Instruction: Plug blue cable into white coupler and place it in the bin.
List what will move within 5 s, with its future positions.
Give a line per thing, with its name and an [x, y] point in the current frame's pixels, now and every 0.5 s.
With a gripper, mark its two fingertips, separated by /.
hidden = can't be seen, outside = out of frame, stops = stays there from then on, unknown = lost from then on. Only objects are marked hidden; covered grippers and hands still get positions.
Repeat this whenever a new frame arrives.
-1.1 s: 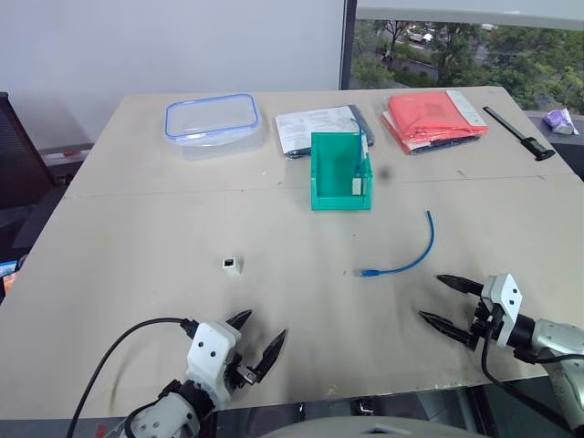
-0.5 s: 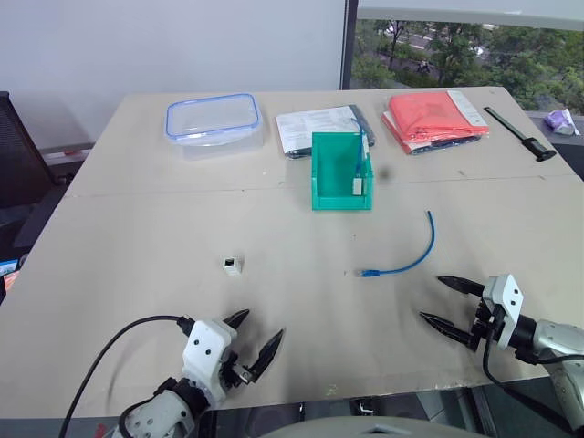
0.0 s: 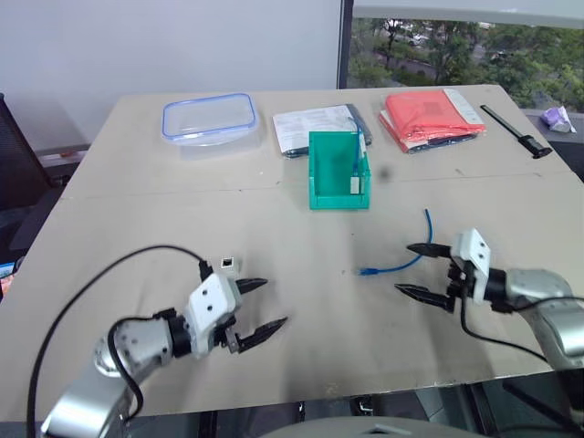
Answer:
blue network cable: [413, 261] [402, 258] [388, 254] [374, 250] [374, 245] [377, 235] [395, 207] [394, 203] [393, 203] [392, 201] [404, 190]
left gripper: [268, 281]/[287, 318] [279, 261]/[292, 299] [287, 246]/[296, 284] [296, 232]/[300, 268] [309, 237]/[313, 257] [326, 241]/[328, 247] [352, 225]/[353, 228] [354, 223]/[355, 226] [354, 222]/[356, 228] [345, 211]/[351, 225] [313, 184]/[336, 203]
right gripper: [406, 246]/[394, 286] [376, 239]/[366, 277] [354, 231]/[345, 268] [332, 224]/[323, 259] [374, 234]/[362, 269] [392, 244]/[379, 279] [380, 245]/[371, 271] [371, 207]/[364, 221] [362, 212]/[360, 218] [353, 213]/[351, 218] [368, 199]/[366, 204]

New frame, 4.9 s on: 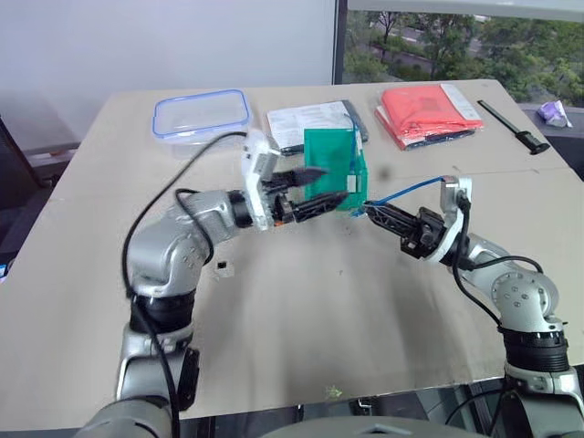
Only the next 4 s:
blue network cable: [402, 193] [413, 181] [418, 173] [413, 173] [394, 182] [371, 195] [364, 198] [358, 199] [356, 191]
white coupler: [227, 268] [229, 267] [230, 266] [238, 260] [290, 240] [329, 252] [332, 258] [329, 258] [323, 254]
left gripper: [328, 171]/[349, 193] [249, 236]/[284, 242] [210, 272]/[250, 269] [232, 254]/[258, 254] [292, 234]/[305, 242] [332, 247]/[339, 262] [334, 254]/[341, 270] [335, 254]/[342, 271] [339, 249]/[344, 277]
right gripper: [365, 202]/[363, 206] [378, 189]/[376, 194] [385, 181]/[383, 186] [379, 183]/[377, 188] [356, 207]/[354, 213] [335, 236]/[335, 245] [332, 240]/[334, 249] [328, 240]/[330, 249] [324, 232]/[326, 240]

